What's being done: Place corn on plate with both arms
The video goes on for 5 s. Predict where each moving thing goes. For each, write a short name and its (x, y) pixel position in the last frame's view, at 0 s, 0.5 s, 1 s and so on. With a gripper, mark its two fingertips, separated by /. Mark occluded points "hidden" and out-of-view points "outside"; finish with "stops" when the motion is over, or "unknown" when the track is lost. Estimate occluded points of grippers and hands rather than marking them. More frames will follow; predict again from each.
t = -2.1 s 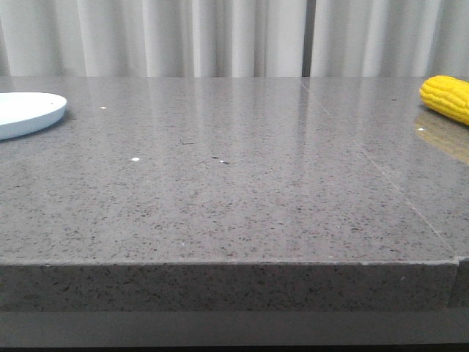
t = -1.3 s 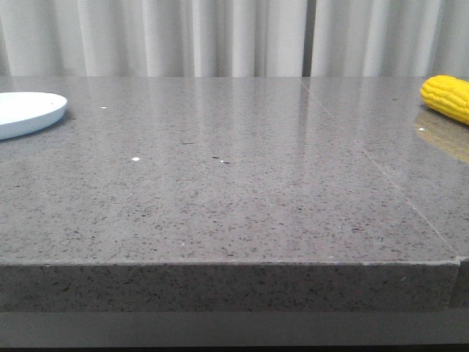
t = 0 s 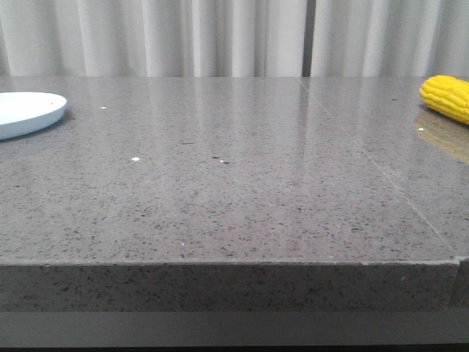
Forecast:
light blue plate: (26, 114) (26, 114) (26, 114) (26, 114) (27, 114) (29, 114) (31, 114) (36, 95) (63, 31) (155, 65) (195, 102)
robot's left gripper: outside outside outside outside outside outside outside outside outside (101, 12)/(101, 12) (130, 53)/(131, 53)

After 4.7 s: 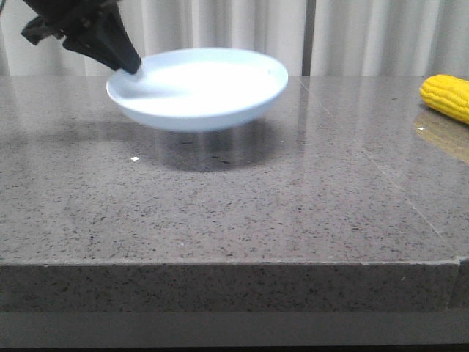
light blue plate: (197, 89) (193, 112) (202, 139) stops
yellow corn cob: (449, 98) (449, 98) (449, 98) (449, 98) (449, 98) (449, 98) (449, 98) (449, 98) (449, 98) (449, 90) (432, 38)
robot's left gripper: (133, 36)/(134, 36) (134, 56)/(135, 56) (133, 90)/(154, 85) (85, 5)/(118, 1) outside outside outside stops
robot's right gripper: outside outside outside outside outside outside outside (462, 53)/outside (451, 99)/outside (452, 108)/outside (414, 23)/(447, 20)

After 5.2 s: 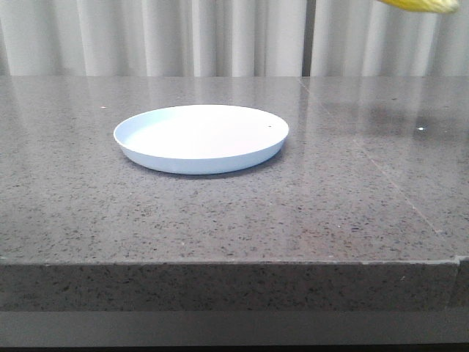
yellow corn cob: (419, 3) (256, 14) (225, 93) (215, 113) (211, 114) stops
robot's right gripper: outside (219, 5)/(253, 11) (202, 101)/(234, 103) (193, 121)/(240, 121) (218, 19)/(270, 23) outside outside outside outside outside outside

